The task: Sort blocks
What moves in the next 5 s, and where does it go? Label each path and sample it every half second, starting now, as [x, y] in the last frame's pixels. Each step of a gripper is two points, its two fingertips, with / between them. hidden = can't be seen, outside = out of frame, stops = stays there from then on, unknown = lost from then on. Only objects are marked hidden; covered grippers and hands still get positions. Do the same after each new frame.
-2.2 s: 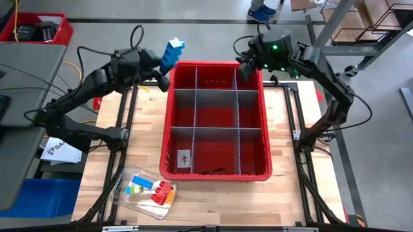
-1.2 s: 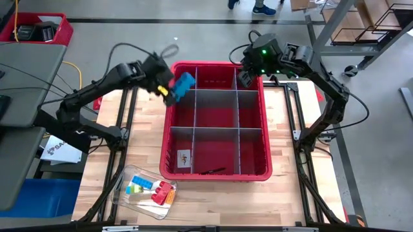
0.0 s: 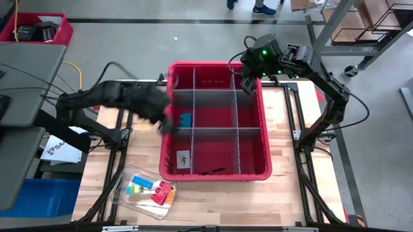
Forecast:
lime and teal block: [134, 189] [134, 189] hidden [132, 190] hidden hidden hidden hidden [158, 111] [175, 111] [181, 109]
robot's left gripper: [171, 120]/[179, 129] [133, 164]/[130, 182] [132, 181]/[132, 197] [133, 180]/[132, 196] [141, 186]/[138, 203] [140, 187]/[138, 202] [138, 188]/[137, 194] [133, 182]/[132, 189] [152, 109]/[155, 115] [177, 101]/[181, 104] [175, 102]/[186, 111]
robot's right gripper: [235, 75]/[238, 69] [234, 77]/[237, 73] stops

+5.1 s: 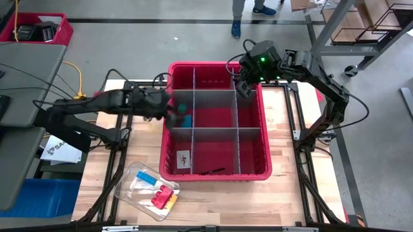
lime and teal block: [183, 109] [187, 109] [188, 109] [188, 109] [188, 109] [189, 109] [190, 108] [191, 108] stops
large red block: [162, 197] [162, 197] [162, 197] [163, 197] [164, 194] [166, 193] [166, 192] [159, 186] [149, 151] hidden [157, 101]
robot's left gripper: [176, 109]/[185, 119] [149, 162]/[145, 181] [154, 204]/[157, 222] [156, 195]/[165, 209] [157, 192]/[169, 202] [155, 187]/[167, 198] [156, 186]/[166, 198] [148, 185]/[152, 196] [149, 142]/[152, 149] [160, 111]/[161, 112] [144, 86]/[154, 90]

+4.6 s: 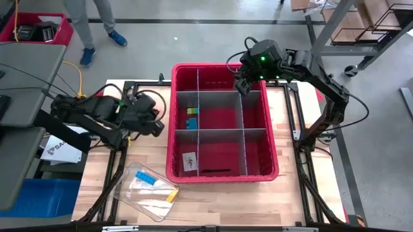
clear plastic tray: [146, 192] [146, 192] [146, 192] [146, 192] [146, 192] [146, 192] [148, 194] [151, 197] [153, 200] stops
large red block: hidden [157, 101] [157, 101] [157, 101] [157, 101] [157, 101] [158, 103] [160, 105] stops
long blue block: [145, 178] [145, 178] [145, 178] [145, 178] [145, 178] [145, 178] [147, 180] [150, 183] [152, 186] stops
small orange block: [172, 195] [172, 195] [172, 195] [172, 195] [172, 195] [172, 195] [174, 198] [177, 202] [179, 205] stops
robot's left gripper: [158, 111]/[159, 112] [141, 86]/[152, 89] [154, 91]/[159, 83] [149, 99]/[154, 93] [150, 94]/[150, 93] [154, 89]/[154, 89] [154, 95]/[154, 95] [160, 101]/[160, 101] [162, 83]/[162, 83] [157, 98]/[158, 98] [160, 102]/[160, 102]
robot's right gripper: [234, 77]/[237, 72] [233, 77]/[237, 72] [233, 78]/[236, 74] [235, 74]/[239, 70] [234, 73]/[239, 69] [232, 69]/[236, 66] [232, 69]/[236, 66] [231, 70]/[235, 67] [231, 70]/[235, 67] [227, 70]/[232, 67] [224, 74]/[228, 71]

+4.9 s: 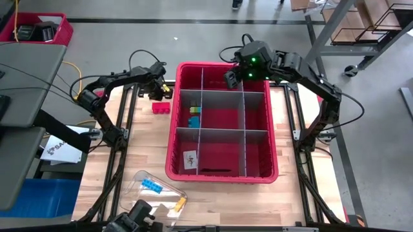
large red block: [161, 108] [161, 109] [160, 111] [159, 113] [159, 113] [159, 112] [159, 112] [156, 109] [157, 96] [175, 91] [197, 101]
robot's left gripper: [161, 101]/[161, 101] [154, 108]/[154, 108] [157, 104]/[158, 105] [150, 113]/[156, 122] [154, 106]/[160, 115] [154, 107]/[160, 117] [153, 108]/[158, 117] [152, 109]/[156, 116] [142, 100]/[149, 107] [176, 95]/[178, 103] [192, 105]/[196, 114]
robot's right gripper: [224, 74]/[228, 71] [223, 74]/[228, 71] [223, 74]/[228, 71] [223, 75]/[227, 72] [216, 82]/[220, 79] [215, 82]/[219, 79] [215, 81]/[219, 79] [214, 83]/[219, 80] [216, 81]/[219, 78] [233, 69]/[237, 66] [239, 67]/[243, 63]

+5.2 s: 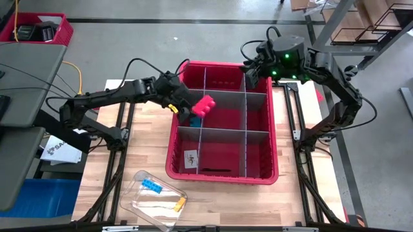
large red block: [203, 106] [218, 118] [226, 126] stops
robot's left gripper: [191, 106]/[196, 115] [188, 98]/[192, 110] [192, 92]/[196, 103] [178, 75]/[183, 87] [169, 67]/[178, 78] [161, 59]/[172, 66] stops
robot's right gripper: [239, 68]/[243, 64] [240, 72]/[244, 68] [243, 78]/[246, 74] [227, 106]/[229, 101] [222, 111]/[225, 108] [219, 123]/[223, 119] [218, 125]/[222, 123] [221, 128]/[225, 126] [219, 127]/[226, 123] [223, 133]/[232, 128] [228, 129]/[228, 129]

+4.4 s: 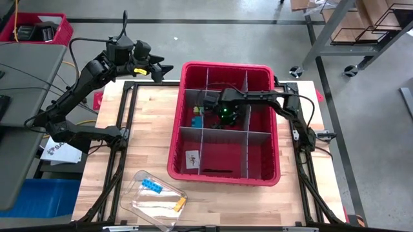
red divided crate: [225, 124] [224, 124] [223, 124] [223, 124] [223, 124] [223, 124] [223, 124] [223, 126] [222, 131] [218, 135] [217, 135]
large blue block: [197, 122] [197, 122] [196, 122] [196, 122] [196, 122] [196, 122] [196, 122] [196, 124] [194, 129] stops
large red block: [228, 125] [228, 124] [228, 123] [228, 122] [228, 122] [228, 122] [228, 122] [229, 125] [228, 131] [227, 135] [226, 135]
small orange block: [180, 204] [180, 204] [180, 204] [180, 204] [180, 204] [180, 204] [180, 204] [180, 204] [180, 204] [175, 212] [174, 214]
white picture card: [192, 159] [192, 159] [191, 159] [190, 159] [190, 159] [190, 159] [190, 159] [190, 162] [189, 167] [185, 168] [185, 168]
black pen: [218, 171] [217, 171] [216, 170] [216, 170] [216, 170] [216, 170] [216, 170] [216, 173] [215, 177] [210, 181] [209, 180]
robot's left gripper: [164, 58]/[173, 66] [164, 58]/[172, 66] [161, 56]/[169, 65] [160, 55]/[169, 64] [158, 57]/[168, 67] [151, 62]/[162, 70] [148, 57]/[159, 69] [148, 58]/[160, 68] [147, 56]/[158, 66] stops
robot's right gripper: [223, 133]/[231, 128] [227, 130]/[230, 128] [224, 120]/[224, 120] [222, 108]/[222, 108] [221, 124]/[224, 122] [215, 119]/[224, 115] [218, 125]/[224, 119] [216, 130]/[220, 122] [218, 132]/[222, 120] [215, 137]/[223, 129] [216, 136]/[225, 127]

